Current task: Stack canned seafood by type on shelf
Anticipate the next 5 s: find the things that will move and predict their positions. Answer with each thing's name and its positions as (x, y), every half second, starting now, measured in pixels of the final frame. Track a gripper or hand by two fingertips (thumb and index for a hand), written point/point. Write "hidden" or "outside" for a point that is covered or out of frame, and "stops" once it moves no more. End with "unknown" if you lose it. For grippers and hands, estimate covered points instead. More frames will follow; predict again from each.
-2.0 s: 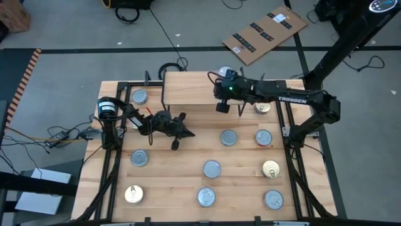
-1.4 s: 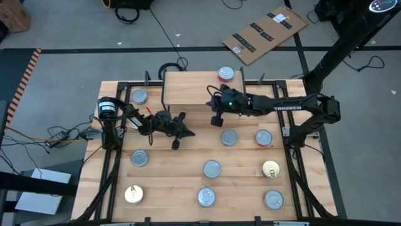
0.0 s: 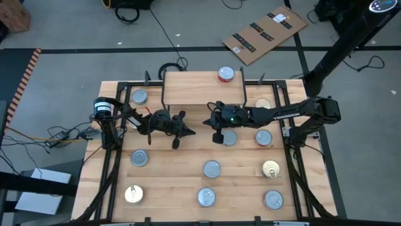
robot's left gripper: (196, 134)/(196, 134) (196, 136)/(196, 137) (191, 136)/(191, 136) (176, 139)/(176, 139) (165, 136)/(166, 137) (156, 133)/(157, 134) (152, 133)/(152, 134) (149, 130)/(151, 135) (144, 123)/(147, 128) (142, 123)/(146, 128) (141, 124)/(144, 128)
robot's right gripper: (203, 124)/(203, 124) (206, 132)/(206, 132) (205, 136)/(205, 136) stops

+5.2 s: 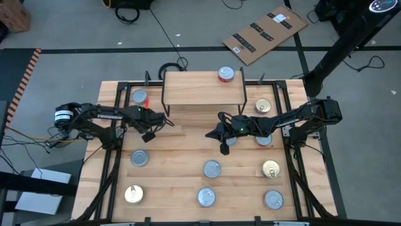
gold-lidded can with colorful label: hidden hidden hidden (164, 153) (173, 158) (185, 162) (187, 162) (185, 159) (187, 155) (189, 151) (189, 151)
robot's left gripper: (142, 125)/(143, 127) (147, 133)/(147, 133) (156, 146)/(156, 146) (158, 155)/(158, 155) (169, 162)/(169, 162) (182, 167)/(182, 167) (184, 160)/(184, 160) (186, 159)/(186, 159) (190, 156)/(190, 156) (192, 152)/(192, 152) (188, 154)/(188, 155)

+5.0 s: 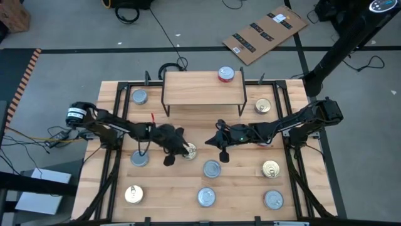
gold-lidded can with colorful label: (189, 151) (187, 154) (187, 155) (186, 156) (186, 156) (185, 156) (190, 159) (194, 156) (197, 153) stops
robot's left gripper: (188, 154)/(188, 155) (186, 157)/(184, 161) (185, 161)/(183, 166) (183, 159)/(181, 164) (183, 160)/(181, 163) (184, 166)/(184, 166) (190, 163)/(190, 163) (195, 155)/(195, 155) (197, 151)/(197, 151) stops
robot's right gripper: (205, 143)/(205, 143) (206, 142)/(206, 142) (206, 142)/(206, 142) (206, 142)/(206, 142) (206, 142)/(206, 142) (206, 142)/(206, 142) (207, 145)/(207, 143) (207, 156)/(208, 147) (206, 159)/(207, 146) (199, 160)/(200, 147) (198, 157)/(198, 149)

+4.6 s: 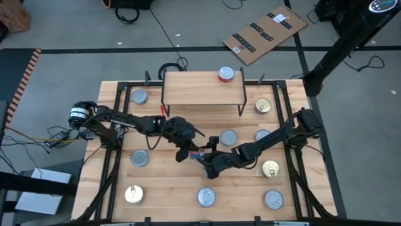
gold-lidded can with colorful label: (197, 153) (197, 153) (197, 151) (195, 128) (197, 94) (196, 80) (196, 78) (198, 78) stops
robot's left gripper: (198, 150)/(198, 150) (198, 150)/(198, 150) (196, 140)/(196, 143) (187, 135)/(186, 139) (183, 128)/(183, 132) (183, 125)/(183, 128) (183, 125)/(183, 129) stops
robot's right gripper: (198, 160)/(199, 147) (198, 157)/(198, 149) (200, 154)/(200, 146) (201, 136)/(202, 128) (199, 96)/(200, 88) (197, 83)/(198, 76) (197, 83)/(197, 75) (198, 82)/(199, 71) (195, 81)/(198, 70) (197, 85)/(200, 74) (200, 83)/(202, 75)

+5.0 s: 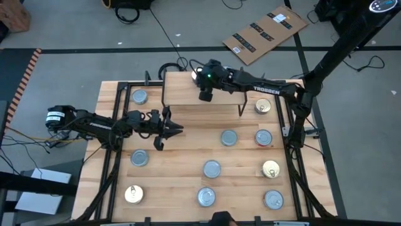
gold-lidded can with colorful label: (200, 76) (200, 76) (200, 76) (200, 76) (200, 76) (199, 76) (194, 77) (187, 77) (183, 77) stops
operator's right hand: (226, 225)/(231, 222) (233, 225)/(239, 218) (241, 224)/(246, 217) outside outside outside outside outside outside outside outside
operator's left hand: outside outside outside outside outside (162, 223)/(157, 217) (158, 223)/(153, 216) (154, 222)/(151, 214) (152, 222)/(148, 214) outside outside
robot's left gripper: (183, 128)/(182, 131) (183, 128)/(182, 131) (183, 128)/(183, 132) (192, 110)/(192, 110) (195, 82)/(195, 82) (198, 74)/(198, 74) (189, 75)/(189, 75) (180, 74)/(180, 74) (177, 72)/(177, 72) (203, 74)/(203, 74) (216, 75)/(216, 75)
robot's right gripper: (200, 83)/(202, 75) (210, 71)/(210, 71) (215, 74)/(215, 73) (228, 73)/(228, 73) (225, 89)/(225, 89) (223, 98)/(223, 98) (223, 99)/(223, 99) (223, 100)/(223, 99) (223, 100)/(223, 100) (228, 94)/(228, 94) (229, 94)/(229, 93)

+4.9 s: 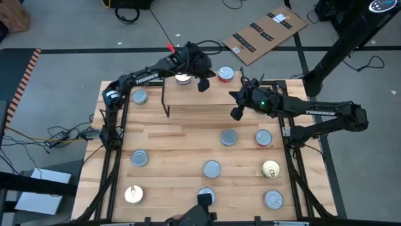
red can with silver lid: (226, 75) (226, 75) (226, 75) (226, 75) (223, 75) (216, 76) (213, 75) (213, 75) (213, 75) (213, 76) (210, 76)
blue mat: hidden hidden hidden hidden hidden (320, 5) (291, 35) (286, 42) (284, 43) (276, 50) (273, 46)
wooden stick: hidden hidden hidden hidden hidden hidden (231, 14) (219, 10) (224, 8) (227, 9) (240, 22)
bystander's right hand: outside outside outside outside outside outside (268, 8)/(264, 8) (263, 14)/(259, 16) (258, 17)/(253, 19) (271, 26)/(270, 31) (276, 24)/(277, 30)
robot's left gripper: (215, 75)/(215, 75) (221, 74)/(221, 74) (222, 72)/(222, 72) (221, 73)/(221, 73) (218, 75)/(218, 75) (210, 76)/(210, 76) (207, 73)/(207, 73) (210, 73)/(210, 73) (211, 73)/(211, 73) (214, 75)/(214, 75) (209, 75)/(209, 75)

